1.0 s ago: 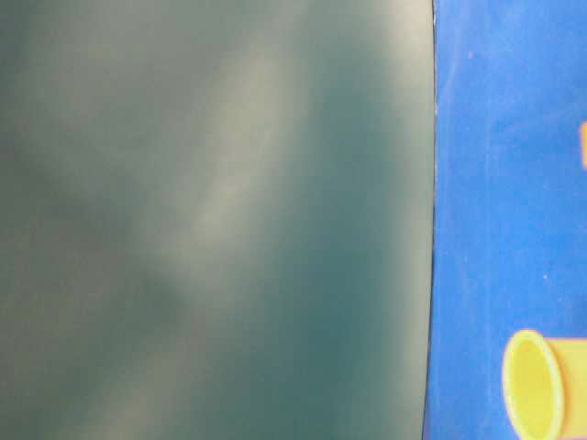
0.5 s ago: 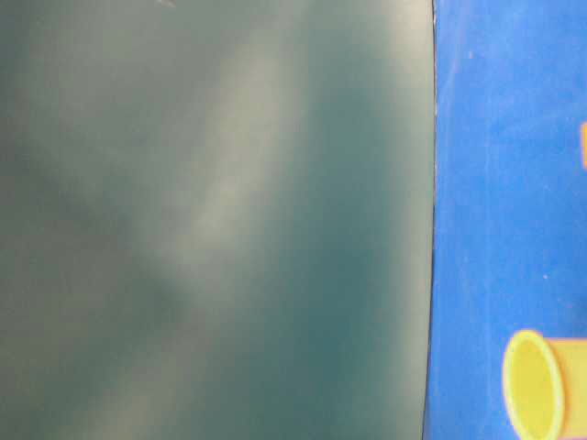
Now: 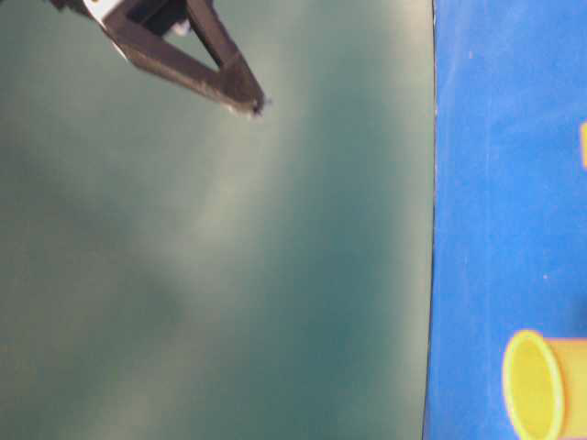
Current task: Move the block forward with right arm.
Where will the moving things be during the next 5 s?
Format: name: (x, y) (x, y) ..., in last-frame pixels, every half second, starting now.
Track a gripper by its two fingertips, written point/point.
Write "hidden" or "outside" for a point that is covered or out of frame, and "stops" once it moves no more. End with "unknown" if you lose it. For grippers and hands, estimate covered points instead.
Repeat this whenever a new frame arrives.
orange block: (585, 146) (585, 146) (585, 146) (585, 146) (585, 146) hidden hidden (525, 126) (365, 88) (257, 66) hidden
black robot gripper: (262, 104)/(254, 113) (346, 129)/(337, 145) (506, 138)/(477, 153) (585, 139)/(554, 157) (585, 140)/(577, 158) outside outside (540, 99)/(533, 120) (397, 60)/(380, 84) (288, 38)/(273, 62) outside

